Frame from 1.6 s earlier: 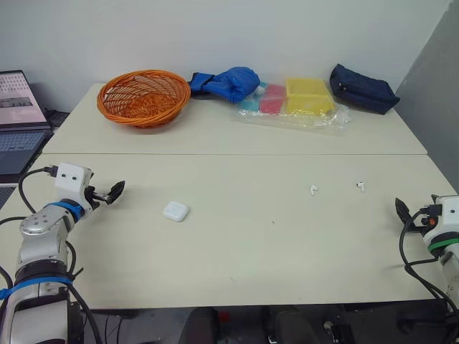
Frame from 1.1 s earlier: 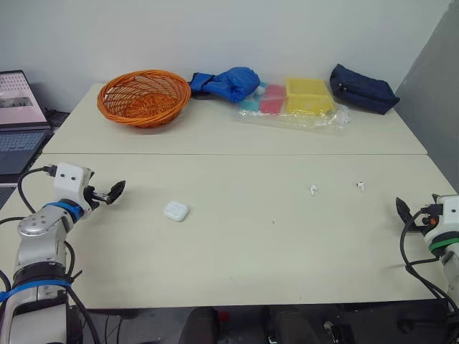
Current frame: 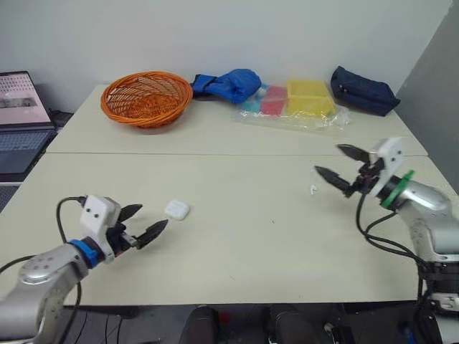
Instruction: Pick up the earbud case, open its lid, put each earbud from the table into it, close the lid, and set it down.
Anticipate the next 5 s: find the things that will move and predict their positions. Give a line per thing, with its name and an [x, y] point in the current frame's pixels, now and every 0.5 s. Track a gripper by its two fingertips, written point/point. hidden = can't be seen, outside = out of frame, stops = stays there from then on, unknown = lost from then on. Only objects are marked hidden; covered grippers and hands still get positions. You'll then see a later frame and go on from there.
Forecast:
white earbud case: [176, 211] [177, 210] [178, 209] [189, 192] [228, 151] [243, 152] [245, 151] [249, 150] [257, 151] [254, 162] [252, 163]
left gripper: [143, 205]/[169, 219] [154, 204]/[177, 216] [165, 202]/[186, 213] [186, 182]/[200, 198] [231, 136]/[233, 165] [247, 135]/[243, 166] [249, 135]/[245, 165] [249, 130]/[246, 165] [248, 125]/[245, 166] [250, 145]/[242, 176] [253, 153]/[248, 169]
right gripper: [314, 166]/[336, 145] [294, 179]/[310, 154] [273, 192]/[283, 163] [259, 192]/[265, 162] [242, 170]/[252, 152] [225, 165]/[240, 149] [226, 162]/[238, 151] [234, 161]/[241, 153] [244, 160]/[250, 153] [245, 171]/[252, 159] [243, 171]/[249, 160]

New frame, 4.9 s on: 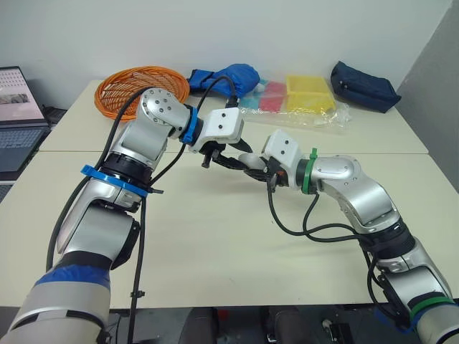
white earbud case: [252, 163] [251, 163] [250, 163] [252, 163] [255, 163] [255, 163] [260, 168] [260, 158] [233, 134] [224, 126] [224, 120]
left gripper: [253, 153]/[248, 169] [251, 154]/[247, 169] [250, 156]/[247, 169] [252, 158]/[251, 170] [254, 159]/[256, 171] [255, 160]/[257, 171] [257, 168]/[260, 180] [257, 158]/[262, 169] [231, 137]/[240, 144] [223, 130]/[233, 136] [222, 124]/[233, 130]
right gripper: [243, 171]/[250, 160] [242, 171]/[249, 160] [242, 171]/[248, 161] [249, 172]/[257, 152] [255, 174]/[266, 144] [257, 168]/[270, 137] [266, 148]/[283, 120] [281, 163]/[293, 136] [295, 187]/[317, 174] [299, 193]/[321, 187] [304, 191]/[316, 188]

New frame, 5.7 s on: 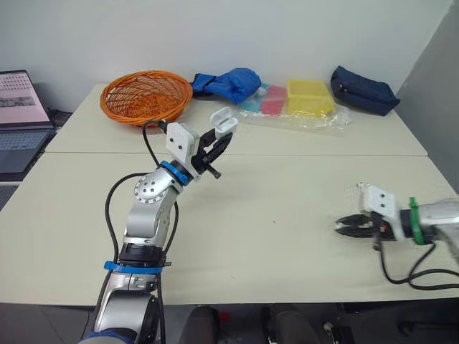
white earbud case: [224, 123] [228, 130] [232, 133] [236, 136] [237, 139] [237, 141] [238, 142] [240, 144] [240, 143] [240, 144] [258, 135]
white earbud: [341, 226] [386, 237] [398, 245] [404, 251] [407, 253] [407, 253] [407, 253] [407, 253] [405, 253] [354, 189] [255, 110]
left gripper: [222, 127]/[233, 133] [226, 133]/[237, 139] [230, 136]/[240, 143] [234, 139]/[244, 146] [235, 142]/[246, 148] [235, 144]/[245, 150] [236, 145]/[246, 151] [237, 147]/[248, 153] [238, 146]/[249, 152] [237, 147]/[247, 153] [255, 138]/[267, 145]
right gripper: [335, 230]/[336, 221] [382, 242]/[380, 234] [395, 251]/[392, 242] [401, 257]/[397, 243] [404, 261]/[402, 242] [403, 261]/[407, 245] [399, 262]/[404, 246] [402, 262]/[407, 244] [400, 257]/[402, 250] [351, 192]/[354, 186] [252, 113]/[258, 107]

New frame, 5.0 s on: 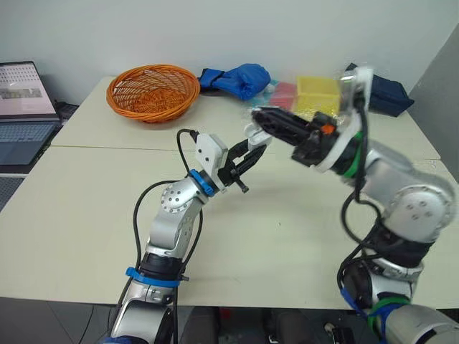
white earbud case: [258, 135] [256, 129] [254, 124] [255, 123] [256, 124] stops
white earbud: [255, 110] [254, 110] [254, 111] [252, 115] [254, 118] [256, 119] [259, 120] [260, 125] stops
left gripper: [255, 138]/[267, 145] [253, 131]/[265, 138] [252, 127]/[263, 134] [252, 127]/[264, 134] [253, 129]/[264, 135] stops
right gripper: [252, 113]/[258, 107] [249, 111]/[258, 107] [248, 111]/[258, 108] [245, 115]/[256, 111] [245, 117]/[258, 113] [246, 116]/[261, 112] [247, 115]/[263, 109] [252, 129]/[267, 118] [247, 132]/[251, 130] [249, 136]/[253, 133] [251, 140]/[255, 136]

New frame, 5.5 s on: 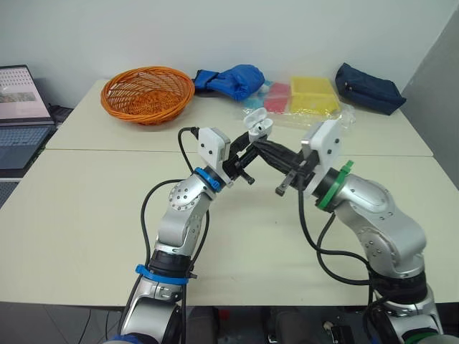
white earbud case: [258, 125] [258, 125] [258, 126] [259, 127] [267, 135] [275, 145] [276, 148] [275, 148] [256, 141] [247, 141] [248, 138]
white earbud: [258, 128] [258, 128] [258, 128] [259, 129] [267, 137] [274, 146] [274, 149] [273, 148] [253, 143] [245, 142] [246, 140]
left gripper: [255, 130]/[267, 136] [255, 130]/[267, 137] [255, 131]/[267, 137] [256, 131]/[267, 138] [264, 140]/[275, 146] [271, 149]/[282, 158] [272, 151]/[283, 160] [272, 150]/[283, 158] [253, 145]/[264, 151] [244, 145]/[255, 151] [245, 142]/[256, 148]
right gripper: [252, 143]/[257, 140] [251, 140]/[260, 131] [250, 136]/[264, 123] [251, 132]/[264, 121] [261, 139]/[267, 131] [268, 150]/[272, 141] [270, 151]/[274, 139] [271, 147]/[277, 131] [324, 164]/[338, 150] [348, 185]/[367, 174] [348, 186]/[368, 181]

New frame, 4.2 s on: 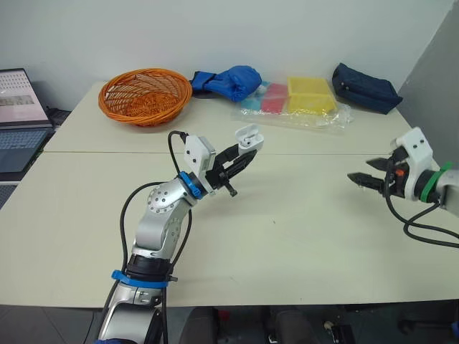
white earbud case: [250, 140] [245, 142] [250, 135] [250, 140] [250, 144] stops
white earbud: [247, 141] [243, 143] [247, 138] [247, 142] [247, 147] [247, 149] [247, 149] [248, 149] [249, 151] [251, 153] [249, 149]
white earbud: [361, 186] [361, 186] [361, 186] [352, 190] [372, 210] [401, 234] [411, 242] [412, 244] [412, 244] [410, 244] [294, 148]
left gripper: [247, 143]/[257, 150] [242, 145]/[253, 151] [247, 140]/[258, 146] [247, 143]/[258, 150] [247, 148]/[258, 154] stops
right gripper: [347, 175]/[366, 162] [349, 192]/[367, 183] [348, 182]/[369, 181] [345, 191]/[356, 187] [366, 215]/[368, 209] [394, 240]/[391, 232] [404, 249]/[401, 239] [408, 252]/[403, 234] [412, 254]/[407, 238] [409, 249]/[406, 240] [290, 152]/[295, 143]

